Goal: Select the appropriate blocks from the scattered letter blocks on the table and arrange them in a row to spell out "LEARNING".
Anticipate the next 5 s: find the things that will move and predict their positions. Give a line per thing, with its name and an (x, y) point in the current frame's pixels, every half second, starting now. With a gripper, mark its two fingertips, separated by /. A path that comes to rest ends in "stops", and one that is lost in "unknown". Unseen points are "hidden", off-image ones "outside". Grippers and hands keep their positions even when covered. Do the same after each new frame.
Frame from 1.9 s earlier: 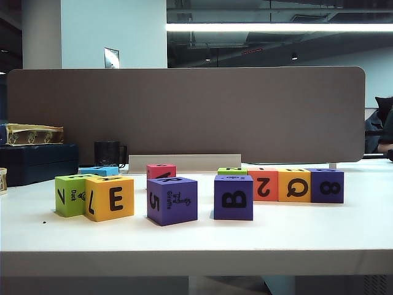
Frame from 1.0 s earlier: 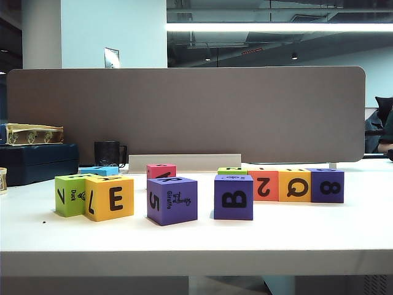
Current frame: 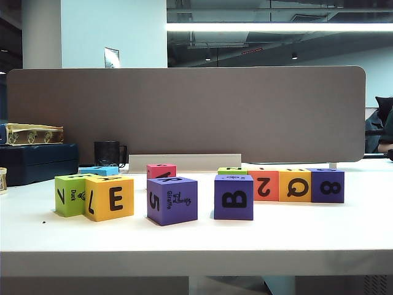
robot's left gripper: outside outside outside outside (7, 69)/(8, 69) (50, 70)/(51, 69) (110, 89)/(111, 89) (143, 106)/(143, 106) (139, 141)/(161, 133) (147, 126)/(168, 118) (144, 100)/(163, 92)
robot's right gripper: outside outside outside outside (308, 12)/(308, 12) (290, 25)/(290, 25) (296, 34)/(296, 34) (280, 27)/(280, 27) (255, 19)/(255, 19) (254, 19)/(254, 19) (263, 25)/(263, 25)

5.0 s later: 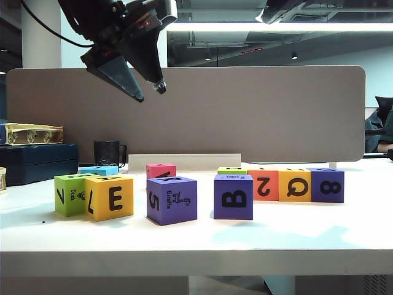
purple block with 5 and giraffe: (172, 201) (172, 201) (172, 201) (172, 200) (179, 179) (188, 168) (188, 182) (188, 185) (187, 185) (189, 185) (190, 185)
robot's left gripper: (144, 99)/(163, 91) (156, 150)/(182, 141) (159, 178)/(184, 184) (164, 190)/(179, 194) (170, 171)/(191, 174) (176, 163)/(198, 162) (174, 178)/(199, 176) (175, 153)/(207, 149) (149, 157)/(155, 158) (161, 177)/(166, 177) (175, 179)/(179, 178)
robot's right gripper: (263, 25)/(263, 25) (272, 33)/(272, 33) (278, 38)/(278, 38) (280, 39)/(280, 39) (281, 40)/(281, 40) stops

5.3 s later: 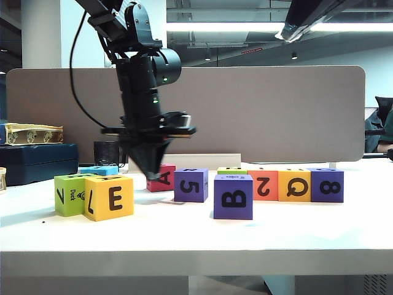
purple block with 5 and giraffe: (191, 185) (191, 185) (191, 185) (193, 184) (195, 183) (195, 183) (195, 183) (199, 183) (203, 183) stops
robot's left gripper: (154, 180)/(158, 180) (160, 188)/(162, 188) (191, 186)/(192, 186) (196, 189)/(197, 189) (200, 186)/(201, 186) (176, 175)/(177, 175) (174, 169)/(175, 169) (180, 177)/(181, 177) (188, 179)/(189, 179) (170, 176)/(171, 176) (126, 137)/(126, 137)

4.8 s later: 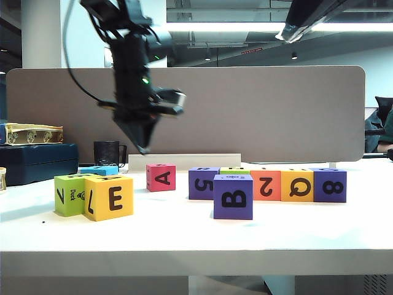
robot's left gripper: (146, 154)/(146, 155) (119, 131)/(120, 131) (106, 134)/(106, 134) (102, 103)/(103, 103) (84, 36)/(85, 35) (99, 23)/(100, 23) (99, 117)/(99, 117) (105, 136)/(120, 133) (108, 168)/(129, 176) (110, 181)/(126, 188) (114, 182)/(126, 187)
robot's right gripper: (284, 42)/(284, 42) (284, 42)/(284, 42) (283, 42)/(283, 42) (283, 42)/(283, 42) (279, 38)/(279, 38) outside outside outside outside stops

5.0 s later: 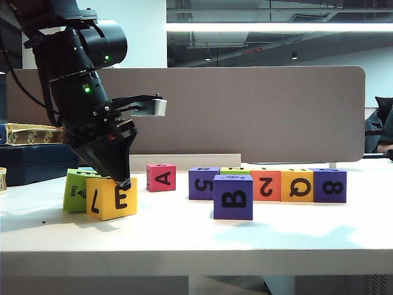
yellow block with E and 7: (112, 197) (126, 170) (143, 170) (155, 170) (154, 176) (157, 181) (164, 180) (169, 181) (174, 184) stops
green block with V and duck: (83, 191) (98, 166) (110, 172) (122, 173) (120, 180) (122, 185) (121, 184) (131, 183) stops
robot's left gripper: (114, 182)/(125, 187) (127, 155)/(141, 158) (139, 157)/(157, 156) (150, 157)/(168, 157) (148, 165)/(166, 163) (150, 170)/(168, 168) (146, 169)/(176, 166) (150, 158)/(179, 154) (147, 152)/(176, 149) (138, 145)/(142, 145) (100, 141)/(101, 141)

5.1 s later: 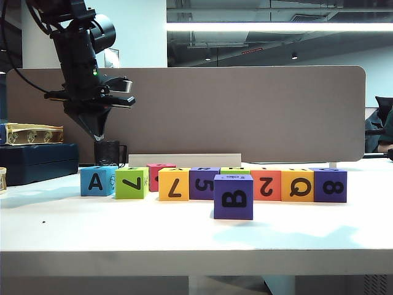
green block with V and duck: (132, 183) (132, 183) (132, 183) (132, 183) (132, 183) (132, 183) (133, 183) (133, 183) (133, 183) (142, 183) (152, 184)
blue block with A: (99, 181) (99, 181) (99, 181) (98, 181) (99, 183) (101, 184) (102, 184) (102, 184) (102, 184) (112, 183) (123, 184)
robot's left gripper: (100, 140)/(101, 140) (99, 153)/(100, 153) (103, 155)/(104, 155) (101, 169)/(101, 169) (100, 173)/(101, 173) (109, 172)/(110, 172) (101, 146)/(101, 146) (80, 162)/(81, 162) (84, 181)/(85, 181) (104, 180)/(105, 180) (90, 177)/(91, 177)
robot's right gripper: outside outside (224, 40)/(224, 40) (215, 47)/(215, 47) (214, 47)/(214, 47) (212, 46)/(212, 46) (212, 47)/(212, 47) (213, 47)/(213, 47) (213, 47)/(213, 47) (212, 47)/(212, 47) (215, 50)/(215, 50)

